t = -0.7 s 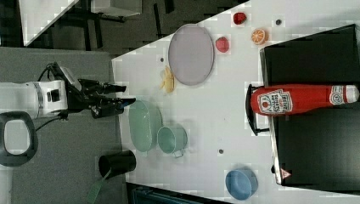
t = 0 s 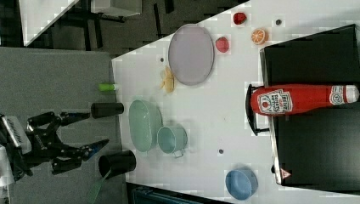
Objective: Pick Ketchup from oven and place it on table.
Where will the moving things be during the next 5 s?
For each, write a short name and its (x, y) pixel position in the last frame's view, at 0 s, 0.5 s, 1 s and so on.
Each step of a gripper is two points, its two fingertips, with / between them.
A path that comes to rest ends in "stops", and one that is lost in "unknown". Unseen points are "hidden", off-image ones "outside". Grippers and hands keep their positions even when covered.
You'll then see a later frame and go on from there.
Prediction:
red ketchup bottle: (302, 99) (302, 99) (301, 99) (301, 99) (300, 100) (302, 99) (303, 99) (231, 94) (190, 99) (169, 103) (193, 104)
black robot gripper: (90, 116)/(109, 140) (177, 104)/(192, 139) (236, 94)/(246, 134) (254, 87)/(258, 123) (271, 81)/(269, 112) (271, 79)/(270, 112) (271, 77)/(272, 112) (204, 79)/(214, 110) (170, 93)/(181, 116) (156, 105)/(166, 119) (180, 105)/(191, 119)

